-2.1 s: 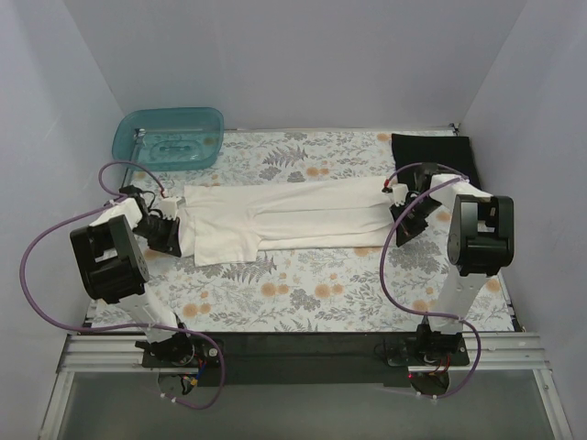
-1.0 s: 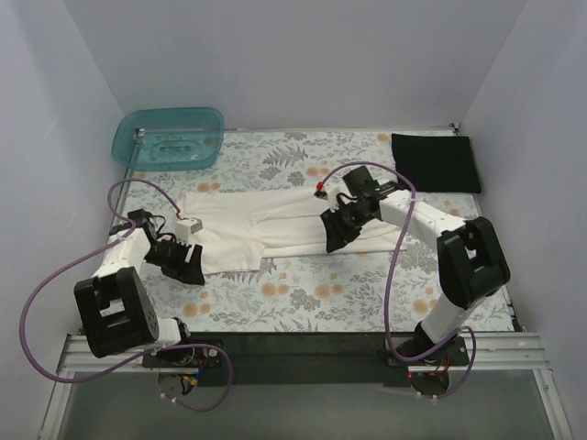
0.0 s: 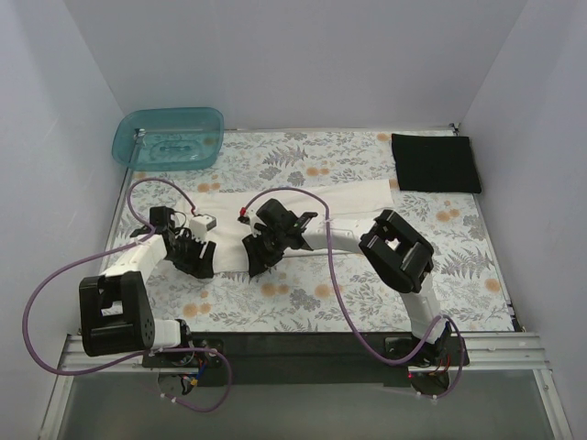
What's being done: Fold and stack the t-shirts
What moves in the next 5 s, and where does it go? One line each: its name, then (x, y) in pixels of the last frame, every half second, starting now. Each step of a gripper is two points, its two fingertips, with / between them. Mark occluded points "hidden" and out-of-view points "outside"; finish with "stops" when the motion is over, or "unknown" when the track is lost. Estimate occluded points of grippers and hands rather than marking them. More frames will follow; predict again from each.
robot's left gripper: (199, 268)/(213, 275) (206, 271)/(208, 272) (206, 254)/(207, 254) (207, 256)/(208, 257) (207, 257)/(208, 257) (207, 233)/(208, 234) (209, 215)/(211, 215) (210, 209)/(212, 209) (214, 203)/(215, 203) (212, 211)/(214, 211) (208, 231)/(210, 231)
robot's right gripper: (250, 275)/(257, 270) (254, 273)/(254, 273) (258, 264)/(258, 264) (254, 267)/(260, 263) (252, 265)/(254, 263) (249, 253)/(249, 253) (254, 224)/(254, 224) (253, 221)/(253, 221) (256, 217)/(256, 217) (256, 226)/(256, 226) (257, 230)/(257, 230)

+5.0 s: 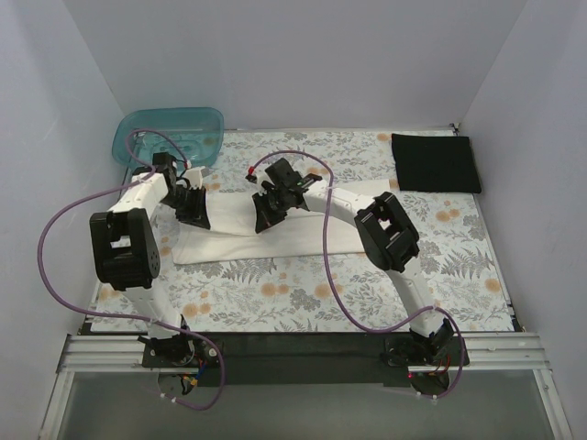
robot's left gripper: (208, 227)/(210, 227) (202, 230)/(211, 229) (212, 226)/(220, 226) (211, 233)/(220, 232) (214, 221)/(223, 221) (219, 215)/(228, 216) (218, 216)/(227, 217) (217, 218)/(226, 219) (217, 227)/(226, 227) (215, 237)/(221, 237) (215, 235)/(221, 235)
robot's right gripper: (257, 230)/(257, 230) (260, 229)/(268, 223) (350, 202)/(358, 198) (365, 209)/(373, 204) (378, 210)/(386, 202) (384, 208)/(389, 201) (387, 207)/(387, 207) (390, 205)/(390, 205) (391, 210)/(393, 207) (380, 203)/(382, 200) (386, 226)/(387, 224)

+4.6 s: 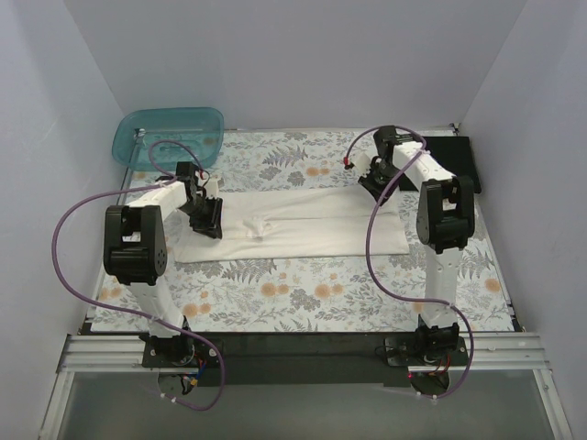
white t-shirt with black print: (291, 224) (298, 231) (311, 228) (318, 222) (319, 220) (310, 231) (290, 242) (286, 232) (284, 225) (285, 224) (289, 220)
robot's left gripper: (215, 237)/(221, 237) (215, 235)/(222, 235) (241, 195)/(246, 196) (253, 174)/(260, 175) (248, 163)/(257, 164) (241, 180)/(251, 180) (251, 198)/(260, 199) (264, 186)/(271, 186) (266, 178)/(275, 177) (262, 186)/(271, 186) (258, 202)/(267, 202)
robot's right gripper: (380, 205)/(381, 202) (387, 228)/(388, 226) (398, 258)/(399, 256) (390, 247)/(391, 245) (389, 259)/(390, 257) (353, 294)/(353, 293) (303, 316)/(303, 315) (304, 265)/(305, 262) (319, 196)/(321, 195) (317, 196)/(318, 196) (320, 186)/(321, 186)

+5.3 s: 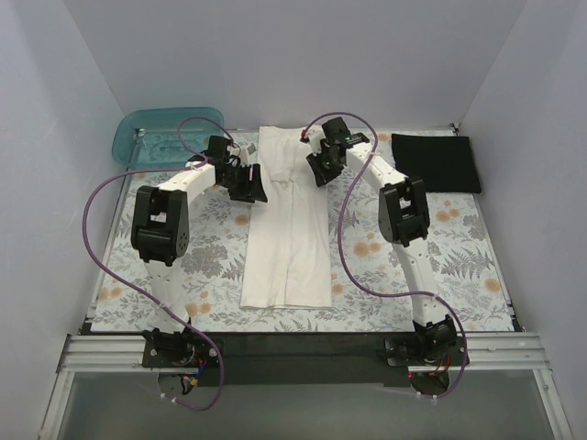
white t-shirt with black print: (290, 218) (290, 218) (290, 218) (290, 218) (290, 218) (290, 216) (290, 214) (291, 203) (291, 193) (291, 188) (291, 187)
robot's left gripper: (255, 201)/(267, 200) (242, 153)/(263, 166) (244, 252)/(250, 282) (253, 297)/(252, 316) (255, 295)/(255, 307) (256, 300)/(256, 303) (259, 282)/(259, 284) (261, 238)/(261, 240) (263, 204)/(263, 206) (264, 188)/(264, 190) (259, 177)/(262, 187)
robot's right gripper: (318, 185)/(323, 182) (324, 149)/(341, 123) (326, 289)/(324, 260) (321, 308)/(317, 293) (318, 312)/(316, 300) (312, 303)/(312, 303) (322, 287)/(322, 287) (323, 249)/(323, 249) (319, 207)/(319, 207) (317, 189)/(317, 189) (321, 194)/(320, 178)

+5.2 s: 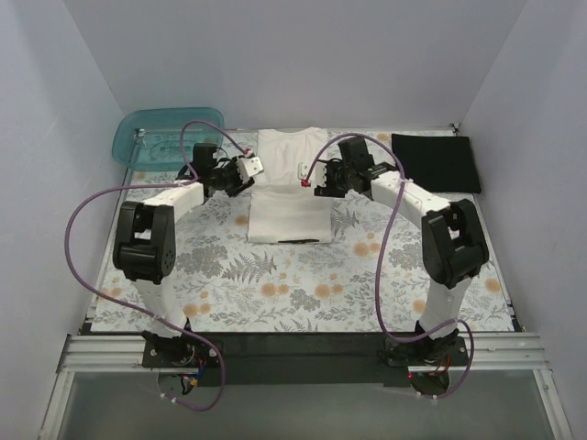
white t-shirt with black print: (291, 187) (291, 187) (291, 187) (291, 187) (291, 186) (292, 189) (292, 203) (292, 225) (292, 212) (293, 233) (290, 276)
robot's left gripper: (249, 176)/(253, 185) (260, 234)/(262, 244) (259, 241)/(261, 251) (260, 239)/(261, 241) (260, 232)/(260, 234) (259, 231)/(260, 233) (257, 249)/(257, 251) (260, 210)/(260, 211) (264, 192)/(264, 193) (261, 228)/(262, 229) (264, 249)/(266, 261)
robot's right gripper: (324, 189)/(325, 175) (321, 239)/(320, 230) (324, 250)/(323, 242) (323, 241)/(323, 241) (325, 240)/(325, 240) (327, 235)/(327, 235) (332, 259)/(332, 259) (331, 226)/(331, 226) (325, 198)/(325, 198) (325, 230)/(325, 230) (328, 272)/(329, 261)

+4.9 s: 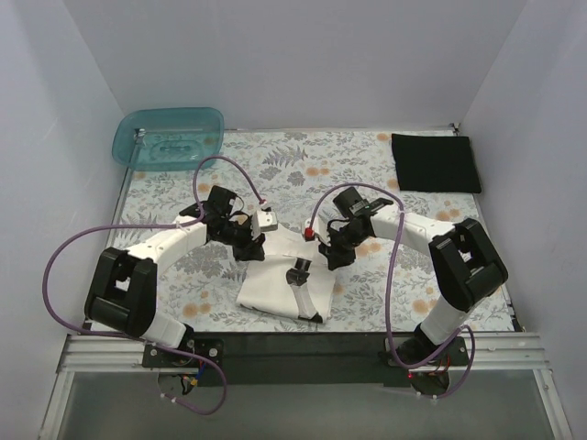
robot's left gripper: (264, 254)/(264, 258) (281, 234)/(280, 250) (297, 248)/(295, 260) (299, 255)/(297, 264) (297, 266)/(296, 267) (297, 269)/(297, 271) (299, 259)/(299, 261) (303, 240)/(303, 242) (301, 239)/(301, 241) (301, 240)/(300, 242) (306, 226)/(306, 228)
robot's right gripper: (329, 268)/(329, 266) (318, 237)/(319, 234) (310, 236)/(310, 236) (309, 235)/(309, 235) (310, 234)/(310, 234) (300, 243)/(300, 243) (297, 257)/(297, 257) (297, 257)/(297, 257) (297, 250)/(297, 250) stops

